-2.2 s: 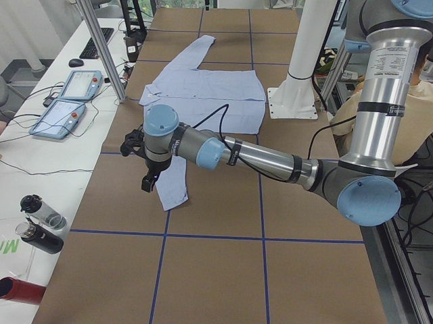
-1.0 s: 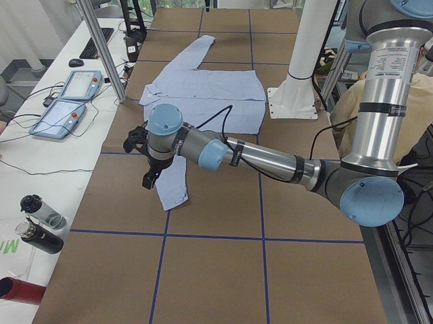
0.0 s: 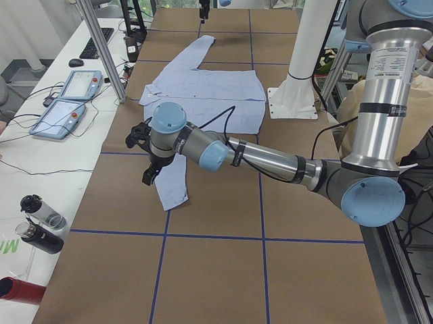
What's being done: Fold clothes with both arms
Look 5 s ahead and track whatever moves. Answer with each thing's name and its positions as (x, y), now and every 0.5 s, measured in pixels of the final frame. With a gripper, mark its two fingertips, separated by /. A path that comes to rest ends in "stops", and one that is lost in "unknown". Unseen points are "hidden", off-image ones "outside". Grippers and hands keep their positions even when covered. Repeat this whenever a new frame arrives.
robot's right gripper: (202, 26)/(206, 22) (203, 31)/(208, 27) (208, 35)/(213, 32) (210, 38)/(215, 35) (211, 40)/(215, 38) (211, 40)/(214, 39) (211, 39)/(212, 38) (203, 39)/(203, 39) (186, 50)/(186, 50) (181, 71)/(181, 71) (178, 83)/(178, 83)

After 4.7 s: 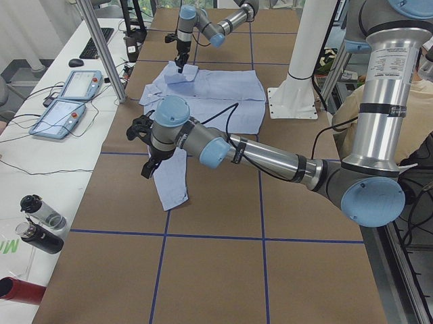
robot's left gripper: (149, 175)/(164, 157) (149, 176)/(164, 157) (149, 177)/(164, 158) (149, 177)/(164, 158) (153, 178)/(167, 159) (160, 185)/(167, 166) (165, 204)/(167, 184) (178, 207)/(177, 189) (187, 204)/(185, 192) (186, 204)/(183, 193) (184, 202)/(182, 193)
robot's right gripper: (179, 78)/(179, 77) (176, 84)/(177, 84) (174, 86)/(175, 86) (174, 90)/(176, 88) (172, 92)/(179, 87) (177, 86)/(184, 82) (179, 83)/(186, 78) (179, 78)/(186, 74) (181, 74)/(187, 70) stops

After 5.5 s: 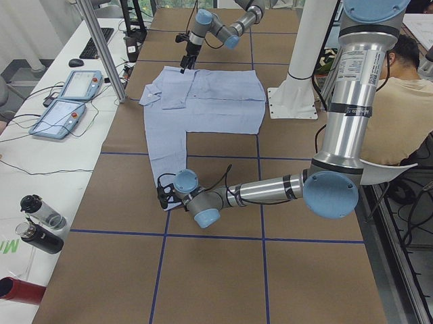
light blue long-sleeved shirt: (194, 114) (194, 114) (194, 114) (194, 112) (196, 108) (199, 105) (200, 102) stops
robot's left gripper: (185, 203)/(182, 194) (185, 203)/(183, 197) (184, 198)/(184, 198) (183, 169)/(183, 169) (167, 119)/(167, 119) (176, 86)/(176, 86) (185, 70)/(185, 70) (190, 64)/(190, 64) (195, 65)/(195, 65) (197, 64)/(197, 63) (199, 65)/(198, 53)
robot's right gripper: (182, 74)/(189, 70) (182, 74)/(189, 70) (182, 74)/(189, 70) (181, 67)/(187, 63) (180, 53)/(186, 48) (181, 44)/(187, 39) (182, 39)/(188, 33) stops

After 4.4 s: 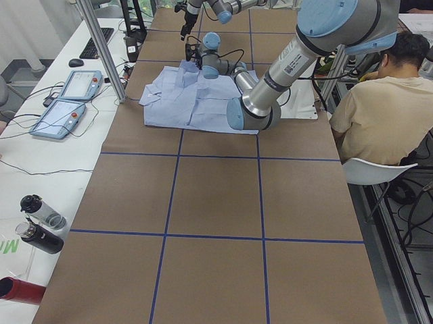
robot's left gripper: (197, 64)/(197, 63) (198, 65)/(198, 55) (204, 69)/(204, 53) (207, 74)/(206, 59) (208, 77)/(207, 61) (208, 77)/(207, 61) (207, 77)/(206, 61) (207, 77)/(206, 61) (208, 79)/(206, 63) (220, 97)/(216, 82) (245, 121)/(239, 109)
robot's right gripper: (183, 41)/(188, 35) (183, 41)/(189, 35) (194, 46)/(200, 42) (222, 61)/(230, 58) (242, 65)/(251, 62) (246, 71)/(254, 67) (249, 74)/(256, 70) (251, 74)/(255, 71) (253, 72)/(253, 72) stops

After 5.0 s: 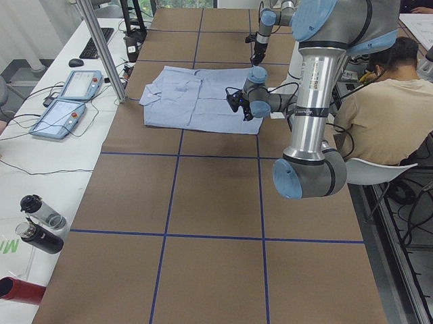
light blue long-sleeved shirt: (202, 99) (202, 99) (202, 99) (202, 99) (202, 99) (202, 99) (203, 97) (202, 96) (198, 96) (193, 96) (186, 97)
robot's left gripper: (245, 120)/(238, 108) (253, 132)/(246, 122) (256, 135)/(251, 127) (258, 137)/(253, 130) (256, 136)/(254, 133) (254, 130)/(254, 129) (257, 121)/(257, 120) (260, 110)/(260, 110) (249, 101)/(249, 101) (222, 95)/(222, 95) (197, 95)/(197, 95)
robot's right gripper: (254, 70)/(254, 70) (254, 70)/(254, 70) (254, 70)/(254, 70) (254, 70)/(254, 70) (254, 69)/(254, 69) (254, 69)/(254, 69) (254, 65)/(254, 65) (254, 63)/(254, 63) (243, 57)/(243, 57) (228, 49)/(228, 49) (212, 43)/(212, 43)

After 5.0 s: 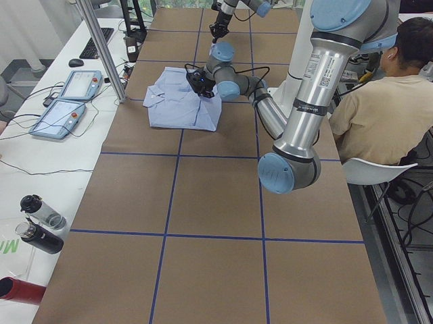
light blue long-sleeved shirt: (186, 97) (184, 97) (181, 97) (180, 97) stops
robot's left gripper: (199, 95)/(199, 95) (183, 97)/(183, 97) (168, 101)/(168, 101) (156, 107)/(156, 107) (149, 112)/(149, 112) (147, 115)/(147, 115) (147, 117)/(147, 117) (145, 119)/(144, 118) (143, 121)/(140, 115) (144, 119)/(142, 112) (145, 118)/(143, 111)
robot's right gripper: (213, 43)/(213, 43) (201, 42)/(201, 42) (187, 46)/(188, 46) (178, 50)/(178, 50) (173, 57)/(173, 57) (171, 60)/(172, 60) (171, 62)/(171, 62) (167, 62)/(172, 62) (167, 62)/(173, 62) (186, 64)/(192, 64) (197, 67)/(204, 67)

